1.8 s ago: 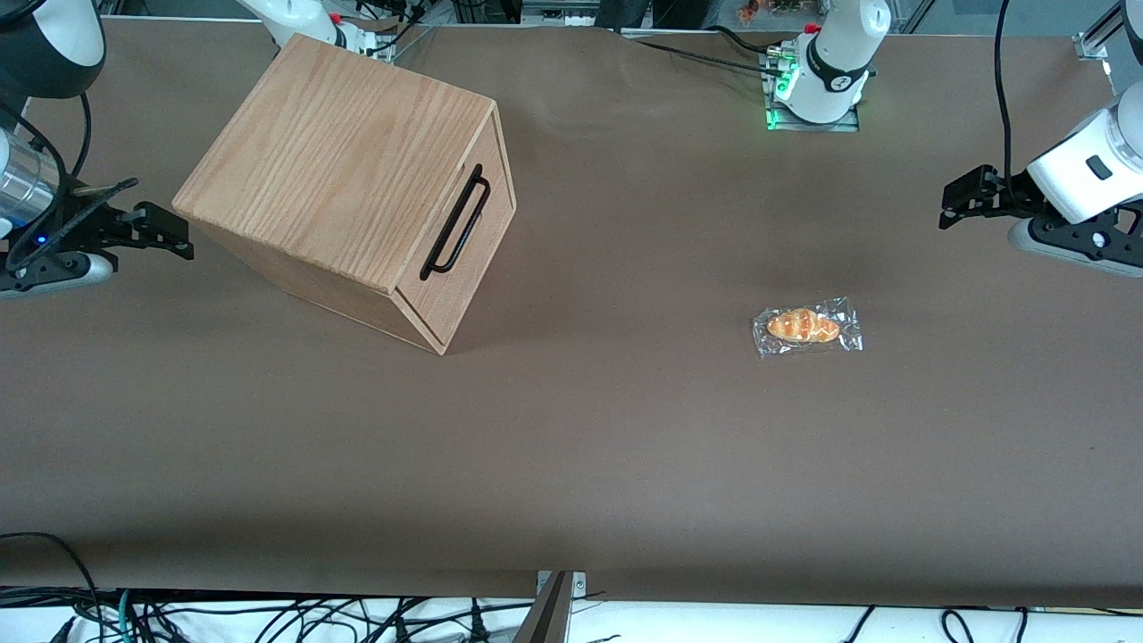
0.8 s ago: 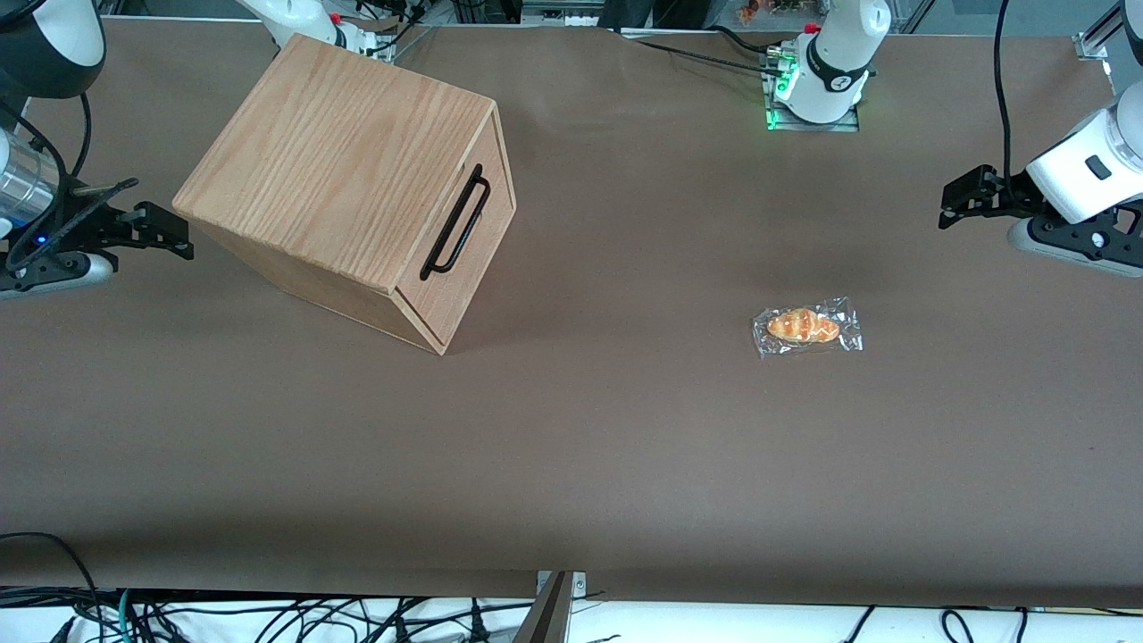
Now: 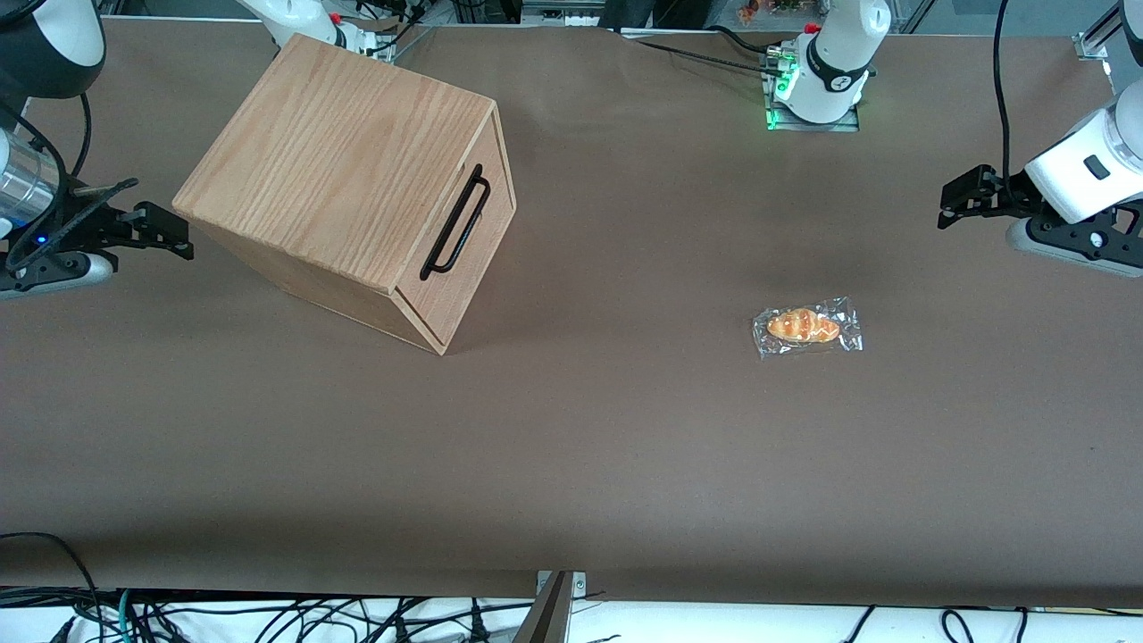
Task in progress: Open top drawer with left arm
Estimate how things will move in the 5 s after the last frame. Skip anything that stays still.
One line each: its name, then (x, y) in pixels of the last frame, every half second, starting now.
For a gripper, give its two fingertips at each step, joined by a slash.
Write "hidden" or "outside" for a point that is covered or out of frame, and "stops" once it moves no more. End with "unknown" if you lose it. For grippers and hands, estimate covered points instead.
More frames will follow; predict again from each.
wooden drawer with black handle: (363, 182) (363, 182) (363, 182) (363, 182) (363, 182) (363, 182) (363, 182) (363, 182) (364, 183) (367, 185) (390, 194)
gripper: (942, 222)/(1014, 240) (876, 230)/(935, 248) (678, 244)/(729, 267) (531, 222)/(582, 245) (489, 221)/(539, 244) (471, 206)/(520, 230) (472, 209)/(520, 232) (473, 211)/(521, 234) (475, 212)/(522, 237) (478, 214)/(526, 240) (498, 232)/(546, 257)

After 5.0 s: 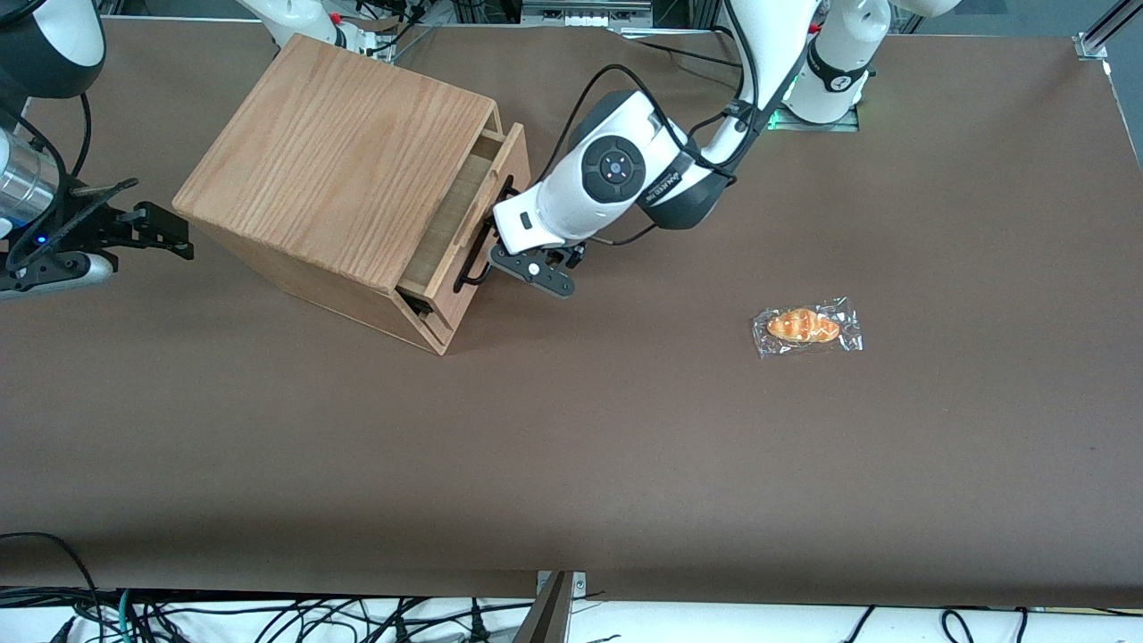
wooden drawer with black handle: (391, 195) (424, 206) (435, 210) (446, 214) (458, 219) stops
gripper: (499, 233)/(547, 257) (526, 255)/(574, 278) (534, 262)/(582, 285) (546, 269)/(593, 293) (555, 276)/(603, 299) (560, 273)/(608, 296) (563, 274)/(613, 294) (647, 301)/(698, 312) (739, 331)/(791, 334) (846, 346)/(904, 353) (939, 292)/(1009, 298)

